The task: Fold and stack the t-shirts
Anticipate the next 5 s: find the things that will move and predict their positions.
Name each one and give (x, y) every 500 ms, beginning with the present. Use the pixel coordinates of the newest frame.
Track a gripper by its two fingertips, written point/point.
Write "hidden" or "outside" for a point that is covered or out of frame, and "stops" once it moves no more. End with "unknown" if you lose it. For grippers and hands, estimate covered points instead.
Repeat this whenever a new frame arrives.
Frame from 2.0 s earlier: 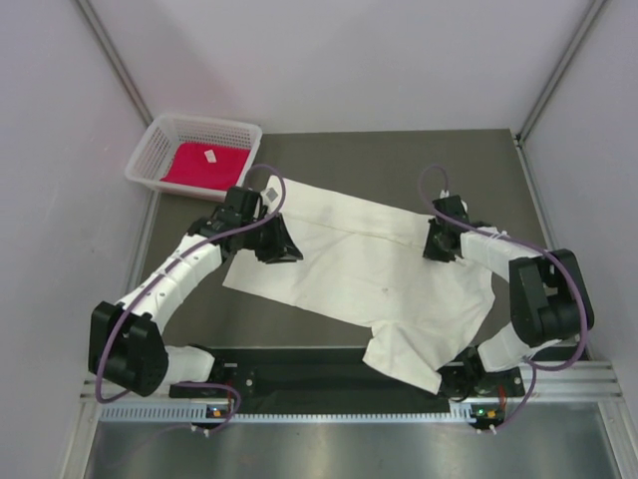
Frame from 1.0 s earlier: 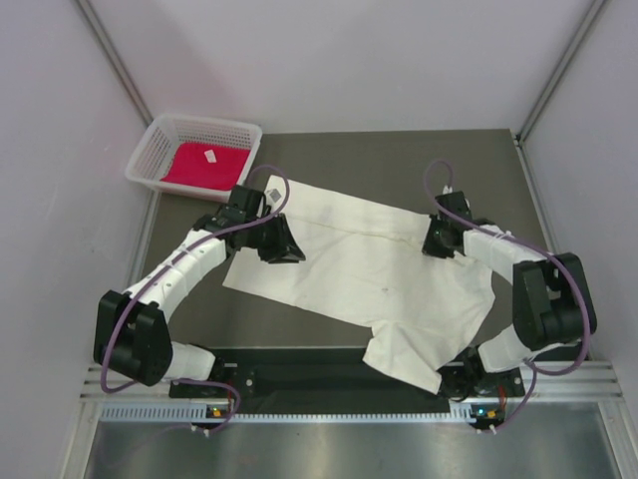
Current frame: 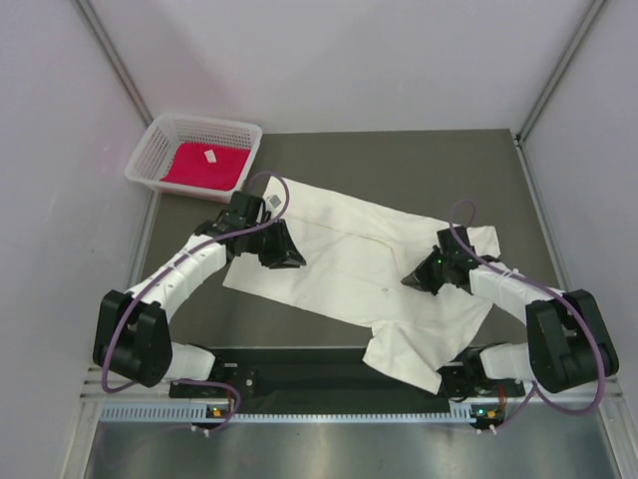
robot's left gripper: (300, 265)/(305, 263) (316, 260)/(322, 257) (379, 266)/(384, 263) (396, 268)/(401, 265) (398, 277)/(404, 273) (405, 275)/(405, 275) (403, 273)/(403, 273) (398, 273)/(398, 273) (382, 268)/(382, 268) (374, 273)/(378, 271) (347, 247)/(352, 247)
robot's right gripper: (403, 280)/(404, 281) (415, 244)/(434, 256) (467, 266)/(478, 273) (464, 268)/(478, 277) (458, 271)/(474, 280) (459, 265)/(471, 272) (463, 268)/(465, 269) (466, 276)/(467, 276) (449, 295)/(449, 295) (448, 283)/(466, 298) (471, 228)/(494, 240)

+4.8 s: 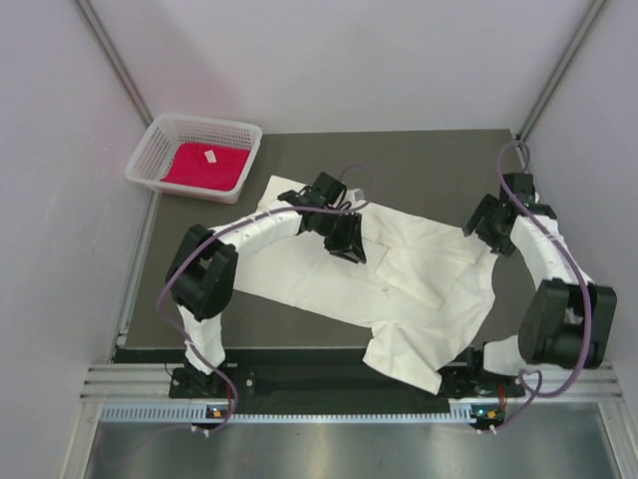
white t-shirt: (374, 274) (374, 274) (377, 273) (392, 265) (418, 249) (418, 249) (418, 249) (418, 249) (418, 249) (409, 244) (397, 236)
robot's left gripper: (359, 260)/(364, 260) (318, 246)/(322, 245) (317, 244)/(320, 243) (312, 241)/(315, 240) (297, 240)/(301, 239) (286, 209)/(303, 207) (276, 181)/(290, 184) (282, 179)/(296, 181) (291, 183)/(291, 183) (282, 179)/(282, 179) (271, 164)/(271, 164)
robot's right gripper: (468, 235)/(492, 250) (484, 229)/(498, 235) (491, 238)/(491, 238) (505, 216)/(505, 217) (507, 177)/(507, 177) (503, 178)/(504, 178) (501, 183)/(502, 183) (502, 183)/(502, 183) (502, 183)/(502, 183) (500, 182)/(500, 182) (488, 167)/(489, 168)

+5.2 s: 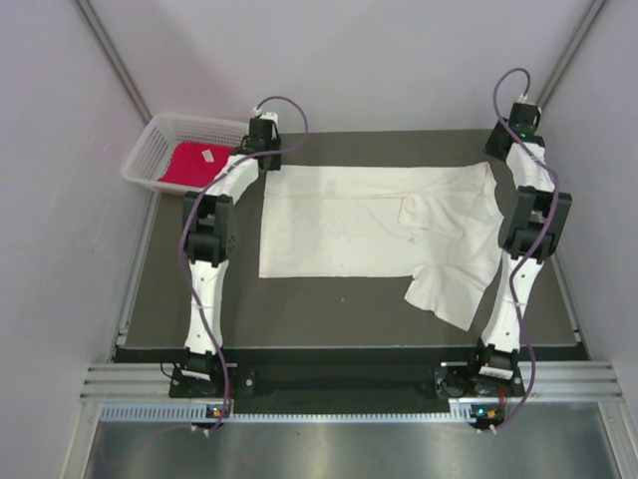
robot's left gripper: (263, 164)/(274, 164) (265, 161)/(278, 160) (279, 216)/(288, 212) (259, 271)/(266, 267) (256, 288)/(266, 281) (256, 279)/(266, 272) (263, 274)/(263, 274) (264, 273)/(264, 273) (264, 272)/(264, 272) (264, 272)/(264, 272) (259, 272)/(259, 272)
robot's right gripper: (485, 152)/(496, 156) (495, 166)/(511, 174) (476, 243)/(492, 254) (469, 278)/(485, 290) (471, 289)/(487, 301) (471, 290)/(487, 302) (480, 293)/(494, 304) (476, 304)/(483, 310) (475, 307)/(478, 310) (476, 307)/(476, 308) (480, 307)/(480, 308)

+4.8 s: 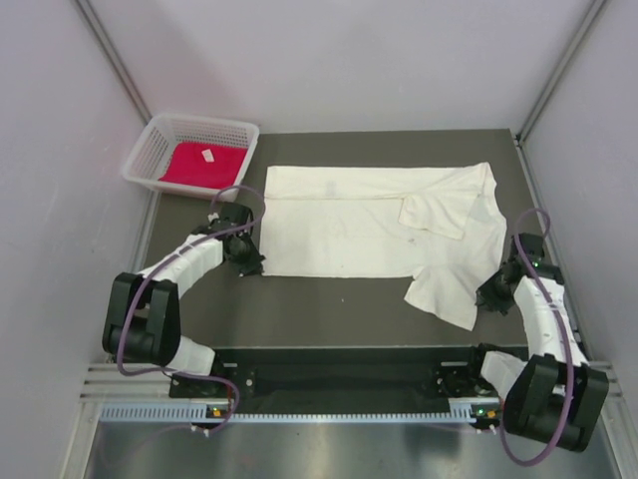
white t-shirt: (393, 232) (391, 231) (390, 231) (383, 215) stops
robot's left gripper: (261, 271)/(261, 271) (254, 273)/(254, 273) (259, 245)/(259, 245) (260, 222)/(260, 222) (262, 213)/(262, 213) (261, 207)/(261, 207) (263, 208)/(263, 208) (251, 209)/(262, 203) (269, 212)/(273, 210) (272, 231)/(277, 228) (266, 240)/(271, 238)
robot's right gripper: (479, 305)/(480, 305) (480, 309)/(481, 310) (485, 264)/(485, 264) (485, 210)/(486, 210) (479, 198)/(479, 199) (476, 187)/(477, 187) (472, 189)/(473, 189) (470, 182)/(480, 191) (487, 215)/(494, 221) (484, 230)/(489, 233) (499, 247)/(505, 250)

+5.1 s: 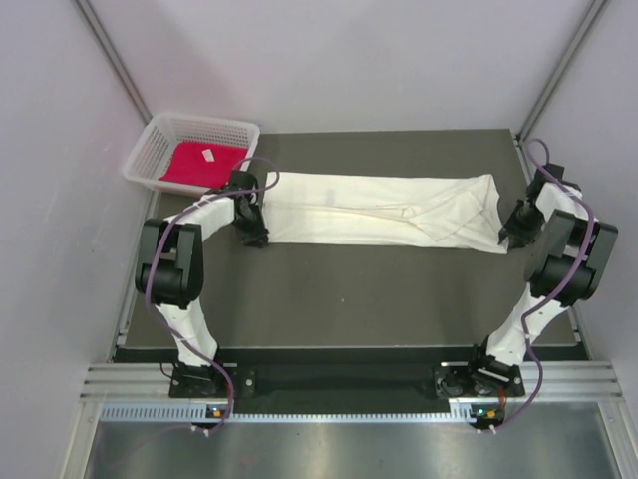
robot's left gripper: (262, 246)/(267, 244) (259, 234)/(269, 230) (262, 243)/(271, 239) (262, 243)/(271, 239) (262, 240)/(272, 236) (263, 240)/(272, 236) (262, 248)/(271, 243) (260, 245)/(272, 239) (257, 243)/(269, 236) (255, 241)/(265, 234) (261, 237)/(261, 237)
robot's right gripper: (500, 244)/(507, 248) (444, 221)/(457, 236) (433, 221)/(444, 235) (433, 228)/(443, 241) (432, 217)/(440, 228) (424, 203)/(427, 208) (415, 178)/(419, 185) (421, 174)/(432, 186) (460, 210)/(475, 224) (458, 216)/(473, 231) (458, 217)/(474, 231)

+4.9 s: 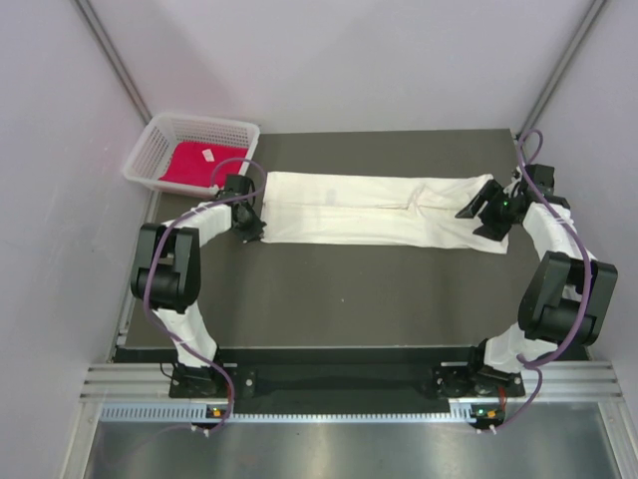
white t-shirt: (384, 212) (374, 223) stops
robot's left gripper: (261, 237)/(261, 237) (257, 273)/(257, 273) (257, 272)/(266, 266) (315, 214)/(328, 211) (367, 202)/(379, 199) (401, 193)/(411, 190) (404, 193)/(410, 191) (407, 190)/(407, 190) (397, 194)/(397, 194) stops
robot's right gripper: (458, 217)/(474, 231) (455, 218)/(468, 231) (451, 197)/(463, 211) (454, 191)/(465, 205) (456, 192)/(466, 204) (455, 200)/(465, 213) (454, 203)/(461, 213) (457, 196)/(457, 196) (449, 181)/(450, 181) (444, 176)/(445, 177) (442, 179)/(443, 180)

